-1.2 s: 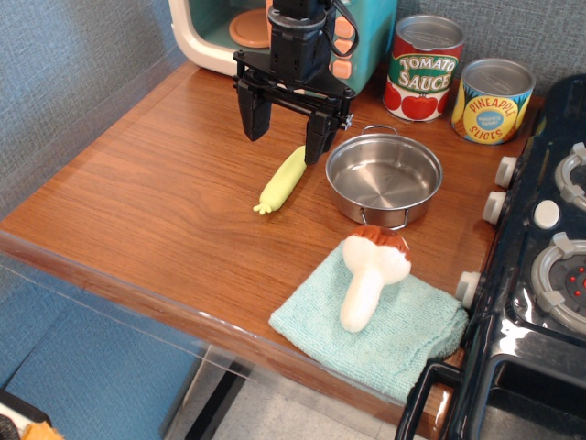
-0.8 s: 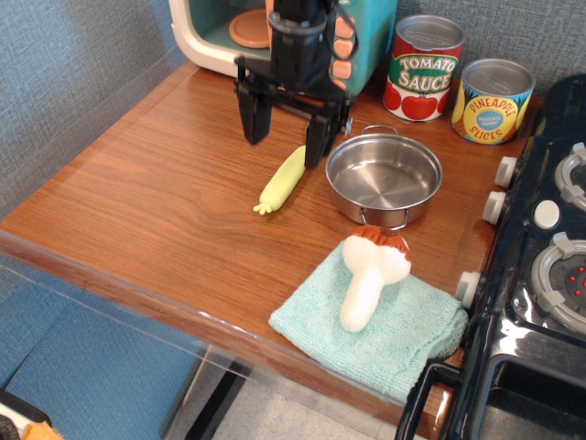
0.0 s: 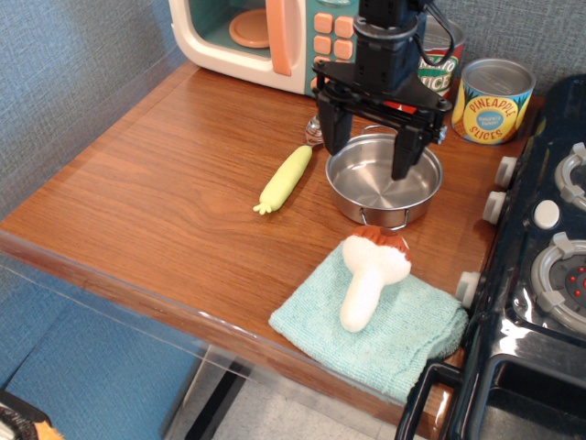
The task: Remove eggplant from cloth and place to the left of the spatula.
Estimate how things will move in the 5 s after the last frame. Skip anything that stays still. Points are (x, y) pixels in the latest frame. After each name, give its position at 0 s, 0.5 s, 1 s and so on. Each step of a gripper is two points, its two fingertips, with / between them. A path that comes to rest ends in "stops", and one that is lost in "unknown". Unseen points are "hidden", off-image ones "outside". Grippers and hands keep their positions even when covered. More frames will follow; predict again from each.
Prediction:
black robot gripper: (334, 153)/(398, 178) (350, 190)/(415, 217) (358, 218)/(424, 248) (358, 229)/(419, 263) (372, 237)/(408, 257) (379, 240)/(397, 250) (380, 238)/(392, 245) (344, 153)/(353, 156) (321, 167)/(347, 175) (330, 232)/(396, 256) (340, 268)/(407, 294)

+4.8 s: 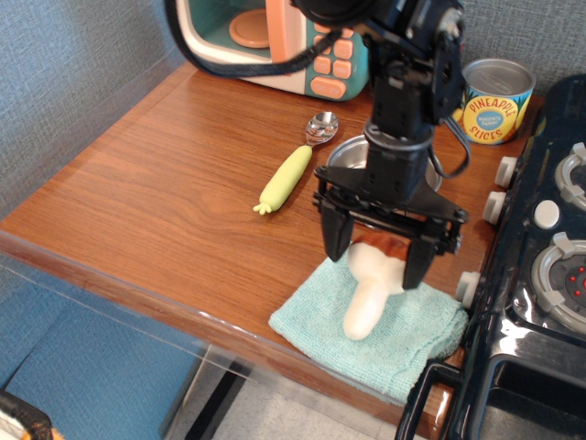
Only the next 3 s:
white and brown plush mushroom: (377, 280) (372, 272) (352, 218) (267, 146) (233, 130) (239, 135) (244, 139)
black robot gripper: (334, 260)/(409, 288) (342, 264)/(399, 286) (327, 207)/(368, 219) (247, 138)/(280, 148) (210, 123)/(245, 135) (210, 112)/(257, 130) (215, 92)/(265, 112)

